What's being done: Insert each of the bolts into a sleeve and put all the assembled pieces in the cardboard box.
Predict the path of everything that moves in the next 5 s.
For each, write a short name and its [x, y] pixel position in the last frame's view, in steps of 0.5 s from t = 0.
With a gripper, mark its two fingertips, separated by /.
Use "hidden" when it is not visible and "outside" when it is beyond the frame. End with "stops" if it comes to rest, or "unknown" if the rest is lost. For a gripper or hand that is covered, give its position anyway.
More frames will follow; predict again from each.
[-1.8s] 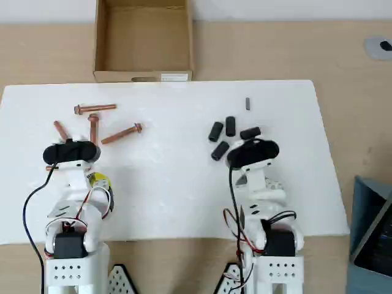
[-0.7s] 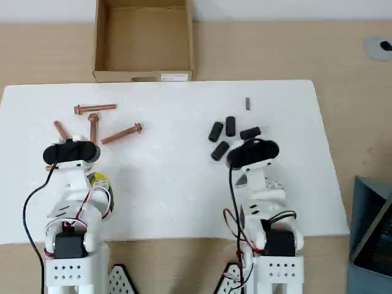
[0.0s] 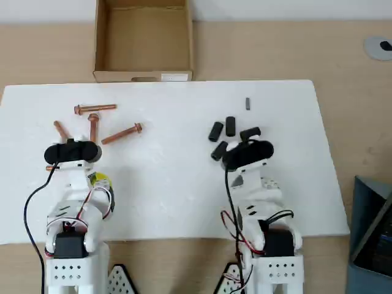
left gripper: [88, 173]/[94, 173] [83, 171]/[89, 171] [73, 163]/[79, 163] [66, 160]/[72, 160] [64, 159]/[70, 159] [65, 158]/[71, 158] [65, 158]/[71, 158] [65, 158]/[71, 158] [63, 156]/[70, 156] [59, 152]/[66, 152] [55, 148]/[62, 148]
right gripper: [238, 169]/[244, 167] [246, 159]/[252, 158] [250, 154]/[256, 154] [252, 153]/[260, 153] [249, 157]/[271, 156] [249, 151]/[273, 153] [251, 147]/[274, 152] [255, 149]/[272, 153] [259, 153]/[271, 156] [263, 162]/[276, 165] [268, 171]/[280, 173]

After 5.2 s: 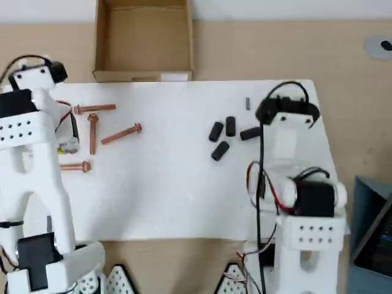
copper bolt: [122, 134] [122, 134] [122, 134] [122, 134] [122, 134] [122, 134] [115, 125] [102, 109] [89, 131] [98, 161] [110, 161]
black sleeve: hidden hidden hidden hidden hidden hidden hidden [276, 148] [274, 138] [242, 134] [225, 146]
left gripper: [54, 146]/[61, 146] [74, 134]/[83, 137] [93, 122]/[105, 128] [109, 116]/[123, 125] [118, 117]/[134, 128] [125, 122]/[135, 131] [119, 115]/[125, 121] [103, 98]/[111, 103] [86, 124]/[96, 127] [86, 151]/[97, 148] [97, 154]/[107, 148]
right gripper: [269, 175]/[282, 176] [270, 176]/[282, 177] [271, 177]/[283, 178] [271, 177]/[284, 179] [271, 177]/[284, 179] [271, 177]/[284, 178] [271, 168]/[283, 170] [270, 154]/[282, 155] [268, 142]/[281, 142] [236, 138]/[248, 136] [214, 156]/[226, 151]

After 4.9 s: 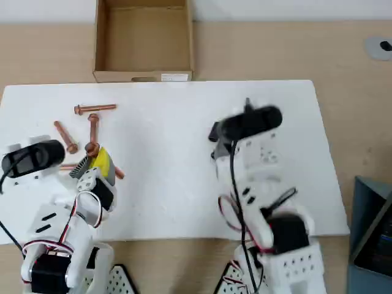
copper bolt: [105, 162] [132, 157] [152, 160] [158, 162] [163, 168] [168, 182] [174, 185] [176, 186] hidden [216, 153] hidden
black sleeve: [225, 146] hidden hidden hidden hidden hidden hidden hidden hidden hidden [195, 92]
left gripper: [92, 155]/[102, 149] [118, 151]/[128, 145] [137, 151]/[148, 146] [144, 153]/[155, 147] [152, 158]/[163, 153] [156, 174]/[170, 173] [154, 171]/[171, 179] [146, 162]/[160, 168] [103, 159]/[112, 159] [81, 168]/[87, 167] [85, 177]/[91, 176]
right gripper: [221, 150]/[233, 146] [189, 178]/[199, 170] [175, 189]/[184, 179] [173, 191]/[182, 182] [171, 193]/[179, 184] [171, 194]/[180, 185] [172, 193]/[181, 184] [173, 193]/[182, 183] [194, 179]/[204, 172] [213, 161]/[224, 154] [191, 96]/[202, 90]

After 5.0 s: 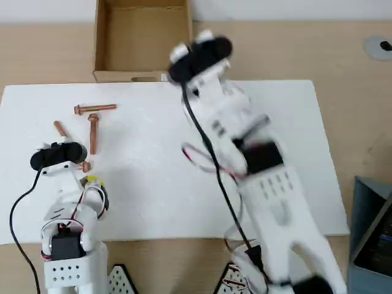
right gripper: [191, 96]/[202, 90] [174, 73]/[185, 67] [163, 68]/[174, 61] [161, 71]/[174, 62] [166, 70]/[182, 59] [186, 68]/[203, 58] [219, 87]/[238, 80] [225, 106]/[245, 101] [223, 122]/[243, 118] [222, 124]/[240, 122] [223, 124]/[236, 122]

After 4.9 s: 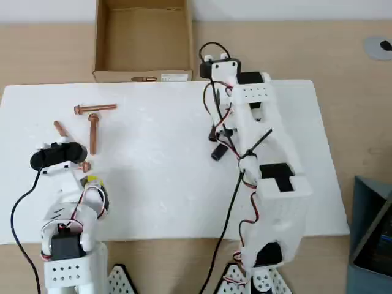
black sleeve: [228, 127] [232, 120] [235, 112] hidden hidden [263, 143] [272, 147] [280, 150] stops
left gripper: [85, 177]/[91, 176] [85, 177]/[91, 176] [85, 177]/[91, 176] [85, 177]/[91, 176] [85, 177]/[91, 176] [81, 173]/[87, 173] [76, 164]/[82, 164] [73, 150]/[80, 150] [76, 138]/[87, 138] [83, 130]/[98, 130] [87, 126]/[98, 125]
right gripper: [222, 125]/[236, 124] [225, 118]/[238, 117] [228, 111]/[241, 109] [237, 96]/[250, 94] [248, 105]/[260, 104] [255, 134]/[267, 134] [266, 150]/[279, 151] [274, 153]/[286, 154] stops

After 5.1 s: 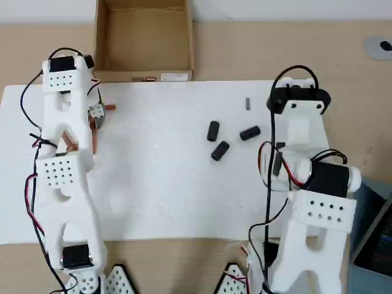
copper bolt: [93, 133] [96, 132] [96, 128] [99, 125] [104, 131] [102, 141] [97, 156] [109, 162] [115, 154] [135, 145] [147, 147]
black sleeve: [281, 150] [281, 150] [281, 148] [282, 146] [280, 137] [277, 136] [274, 149] hidden [207, 151] [188, 164] [179, 169]
left gripper: [88, 125]/[98, 124] [90, 124]/[99, 123] [91, 119]/[100, 118] [94, 114]/[103, 113] [98, 119]/[108, 118] [96, 129]/[107, 129] [89, 145]/[101, 144] [96, 153]/[108, 148] [100, 148]/[111, 141] [119, 139]/[130, 132] [128, 140]/[140, 132]
right gripper: [274, 153]/[287, 154] [274, 153]/[287, 154] [275, 151]/[287, 152] [275, 149]/[288, 150] [273, 141]/[286, 142] [271, 141]/[284, 141] [266, 152]/[280, 152] [246, 153]/[259, 151] [211, 156]/[222, 151] [185, 170]/[195, 162] [176, 175]/[185, 166]

